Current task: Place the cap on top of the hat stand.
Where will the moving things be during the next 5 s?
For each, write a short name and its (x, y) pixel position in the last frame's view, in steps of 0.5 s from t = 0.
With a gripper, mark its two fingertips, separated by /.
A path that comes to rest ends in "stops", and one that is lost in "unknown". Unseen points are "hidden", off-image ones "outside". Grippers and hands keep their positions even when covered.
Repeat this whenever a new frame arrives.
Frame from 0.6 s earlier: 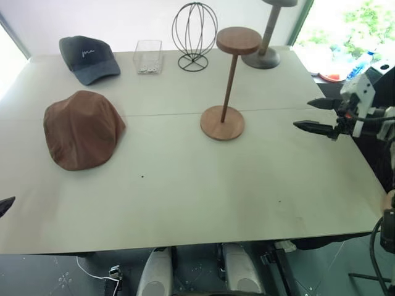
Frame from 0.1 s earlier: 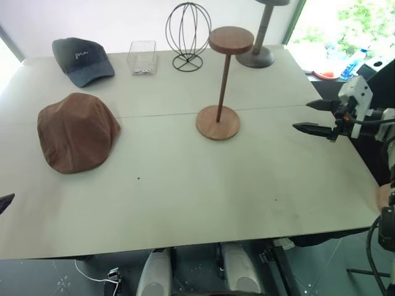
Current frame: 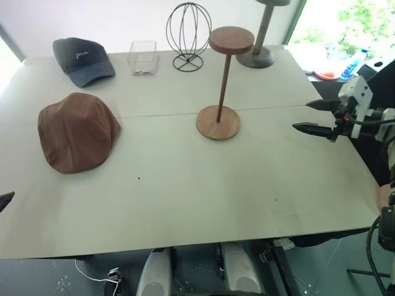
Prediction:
brown flat cap: (78, 133) (82, 131) (85, 129) (90, 128) (96, 124) (97, 120) (91, 111) (141, 1) (214, 27) (247, 53) (242, 59)
left gripper: (15, 192)/(0, 214) (37, 177)/(31, 197) (60, 162)/(63, 181) (72, 146)/(83, 164) (71, 131)/(85, 146) (78, 123)/(84, 130) (72, 116)/(76, 121) (102, 0)/(105, 2) (178, 23)/(178, 27) (217, 48)/(216, 52) (219, 48)/(220, 68)
right gripper: (305, 104)/(292, 125) (289, 106)/(279, 134) (272, 107)/(266, 143) (262, 106)/(258, 146) (261, 97)/(255, 139) (259, 96)/(253, 136) (262, 91)/(256, 131) (312, 49)/(297, 91) (318, 47)/(299, 88) (317, 51)/(295, 90) (306, 56)/(285, 95)

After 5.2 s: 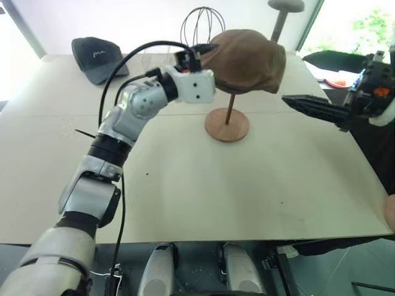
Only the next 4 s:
brown flat cap: (239, 62) (237, 62) (236, 62) (234, 62) (234, 59) (235, 53) (228, 50) (223, 56) (225, 65)
left gripper: (219, 45)/(221, 75) (187, 43)/(201, 85) (170, 54)/(178, 89) (153, 66)/(155, 94) (139, 62)/(140, 85) (120, 39)/(125, 60) (103, 20)/(111, 39) (99, 13)/(109, 31) (98, 8)/(107, 26)
right gripper: (302, 59)/(281, 97) (286, 86)/(267, 121) (262, 75)/(244, 111) (237, 64)/(220, 100) (226, 61)/(216, 85) (234, 56)/(229, 72) (238, 54)/(236, 65) (238, 63)/(236, 79) (249, 73)/(238, 98)

